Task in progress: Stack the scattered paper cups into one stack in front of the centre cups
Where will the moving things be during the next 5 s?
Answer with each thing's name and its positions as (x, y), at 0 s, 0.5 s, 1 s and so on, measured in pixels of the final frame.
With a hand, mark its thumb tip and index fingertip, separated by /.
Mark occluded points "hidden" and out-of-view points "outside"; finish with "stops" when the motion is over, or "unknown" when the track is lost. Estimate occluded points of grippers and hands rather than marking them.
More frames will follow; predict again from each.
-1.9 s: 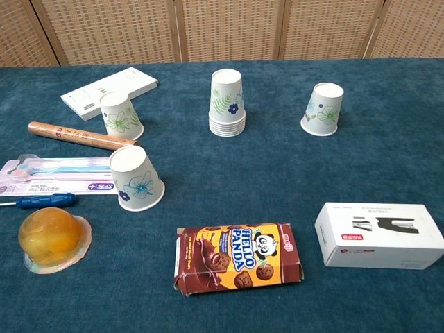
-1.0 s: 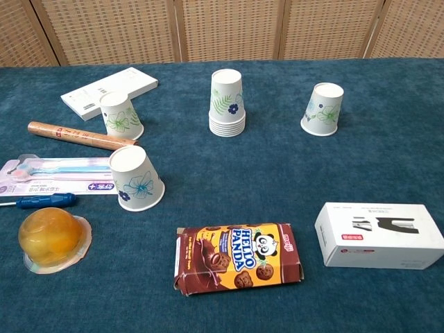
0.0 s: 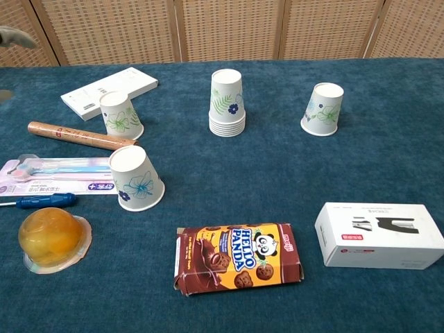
paper cup with green flower and fern: (121, 117) (121, 117) (121, 117) (120, 117) (117, 111) (108, 92) (116, 93) (139, 125) (124, 128) (117, 132) (117, 138)
left robot hand: (12, 94)/(35, 46) (76, 105)/(96, 65) (103, 114)/(122, 77) (120, 117)/(135, 89) (120, 108)/(132, 91) (110, 87)/(126, 70) (113, 88)/(139, 69) (134, 120)/(168, 99) (119, 123)/(155, 103) (112, 127)/(147, 107) (111, 135)/(146, 113)

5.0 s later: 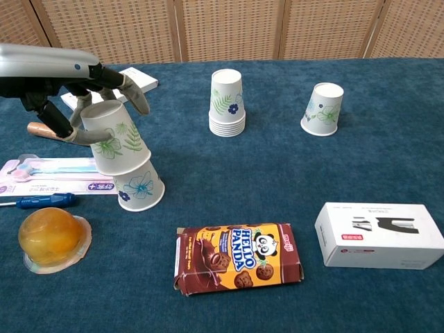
paper cup with green flower and fern: (117, 138) (130, 165) (132, 171) (132, 171) (132, 171) (134, 171) (145, 164) (181, 149) (227, 144) (250, 148) (253, 151)
paper cup with blue flowers: (136, 179) (136, 179) (136, 179) (136, 179) (136, 179) (137, 178) (147, 171) (182, 155) (227, 150) (250, 154) (253, 156)
left robot hand: (111, 135)/(146, 113) (106, 148)/(155, 104) (106, 139)/(153, 92) (86, 143)/(134, 94) (93, 160)/(142, 113) (121, 175)/(164, 139) (144, 173)/(174, 151) (184, 157)/(205, 141) (231, 152)/(251, 135) (244, 154)/(272, 122) (192, 131)/(233, 84)

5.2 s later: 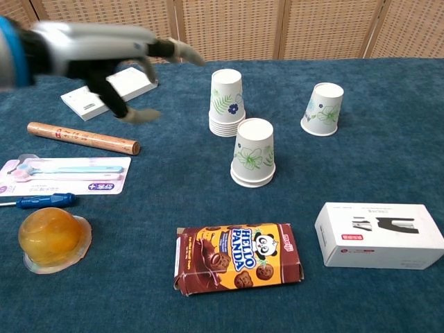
paper cup with green and blue flowers: (323, 110) (323, 110) (323, 110) (323, 110) (323, 110) (323, 110) (324, 110) (329, 111) (335, 105) (340, 94) (330, 90)
left robot hand: (160, 114)/(204, 64) (28, 84)/(74, 13) outside (0, 66)/(4, 6) (0, 66)/(5, 5) outside outside outside outside outside outside
right robot hand: outside outside (419, 116)/(386, 66) (377, 106)/(349, 64) (349, 107)/(321, 70) (332, 112)/(306, 79) (329, 114)/(305, 81) (332, 111)/(313, 84) (340, 104)/(318, 77) (346, 93)/(321, 64) (339, 89)/(309, 57)

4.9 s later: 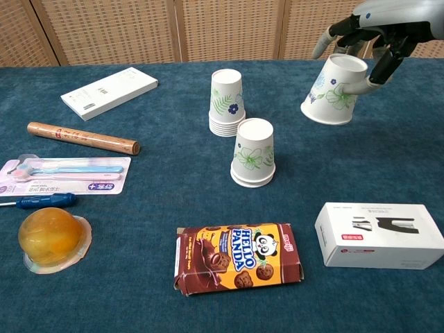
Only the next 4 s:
paper cup with green and blue flowers: (335, 90) (312, 91) (280, 100) (262, 107) (263, 115) (256, 132) (253, 147) stops
right robot hand: (343, 89)/(314, 58) (321, 90)/(287, 57) (289, 99)/(256, 66) (267, 105)/(237, 74) (270, 114)/(236, 78) (269, 124)/(232, 79) (296, 114)/(260, 65) (378, 77)/(347, 19) outside

